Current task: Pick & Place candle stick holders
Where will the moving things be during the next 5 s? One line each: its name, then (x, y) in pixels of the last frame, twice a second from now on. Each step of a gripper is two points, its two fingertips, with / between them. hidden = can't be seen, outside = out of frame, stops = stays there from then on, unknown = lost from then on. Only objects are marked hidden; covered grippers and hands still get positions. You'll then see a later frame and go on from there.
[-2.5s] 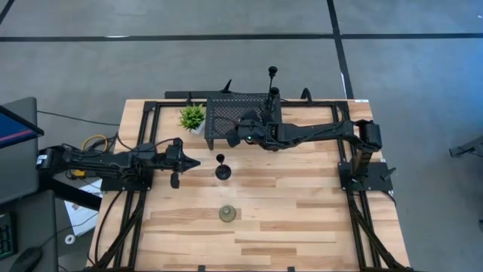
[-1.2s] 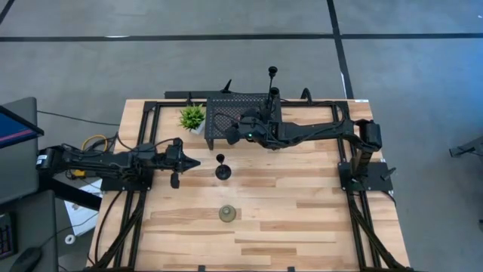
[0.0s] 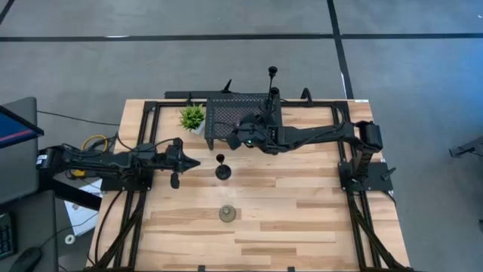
robot's left gripper: (201, 163)/(201, 163) (201, 163)/(201, 163) (201, 163)/(201, 163) (201, 163)/(201, 163) (201, 163)/(201, 163) (201, 163)/(201, 163) (200, 160)/(200, 160) (207, 157)/(207, 157) (221, 165)/(221, 165) (222, 144)/(222, 144) (227, 138)/(227, 138)
robot's right gripper: (234, 124)/(244, 118) (232, 130)/(242, 123) (236, 129)/(246, 121) (238, 125)/(248, 118) (236, 132)/(246, 124) (237, 143)/(246, 133) (270, 147)/(270, 146) (284, 161)/(285, 161) (287, 175)/(287, 175) (283, 172)/(283, 172) (280, 160)/(280, 160)

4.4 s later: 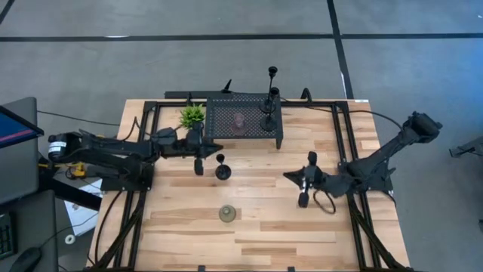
pink glass candle holder: (239, 124) (239, 124) (239, 124) (239, 124) (240, 120) (240, 116) (243, 111) (245, 107) stops
robot's left gripper: (223, 146)/(223, 146) (225, 137)/(225, 137) (230, 137)/(230, 137) (239, 131)/(239, 131) (242, 125)/(242, 125) (240, 119)/(240, 119) (244, 113)/(244, 114) (245, 114)/(245, 114) (250, 114)/(250, 114) (251, 108)/(251, 108) (248, 105)/(248, 105)
robot's right gripper: (284, 175)/(284, 175) (280, 162)/(280, 162) (279, 158)/(279, 158) (279, 158)/(279, 158) (279, 158)/(279, 158) (279, 154)/(279, 154) stops

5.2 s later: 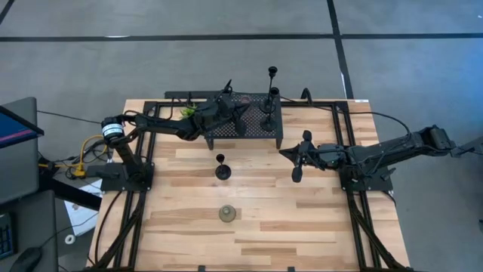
robot's left gripper: (248, 105)/(248, 105) (247, 104)/(247, 104) (251, 123)/(251, 123) (227, 155)/(227, 155) (212, 189)/(212, 189) (206, 198)/(206, 198) (217, 198)/(215, 203) (223, 197)/(218, 210) (232, 207)/(224, 221) (235, 209)/(227, 223) (234, 211)/(229, 221)

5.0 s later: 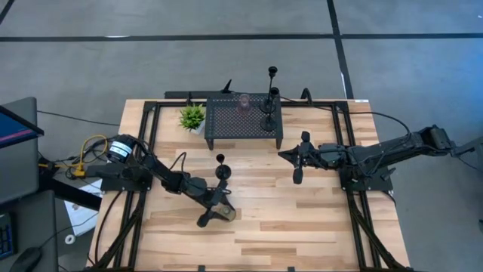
green glass candle holder: (227, 213) (226, 212) (229, 196) (241, 174) (245, 145) (245, 130) (244, 125) stops
robot's left gripper: (234, 211)/(229, 221) (233, 211)/(230, 218) (236, 191)/(234, 198) (247, 166)/(246, 173) (250, 136)/(251, 143) (250, 120)/(252, 126) (247, 114)/(251, 120) stops

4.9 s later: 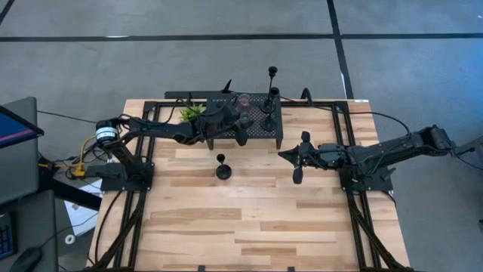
robot's left gripper: (247, 113)/(253, 121) (246, 112)/(254, 123) (246, 111)/(254, 123) (247, 110)/(254, 122) (243, 102)/(251, 114) (238, 131)/(237, 148) (225, 160)/(221, 178) (222, 152)/(218, 171) stops

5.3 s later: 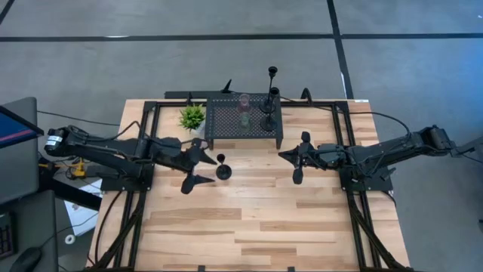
short black candlestick holder: (223, 168) (223, 168) (223, 168) (223, 168) (223, 169) (222, 171) (220, 154) (218, 125) (217, 108) stops
robot's left gripper: (216, 163)/(213, 179) (210, 159)/(211, 174) (221, 160)/(224, 174) (223, 158)/(226, 168) (224, 161)/(225, 163) (224, 165)/(224, 166) (227, 156)/(227, 156) (221, 111)/(222, 112) (218, 98)/(218, 99) stops

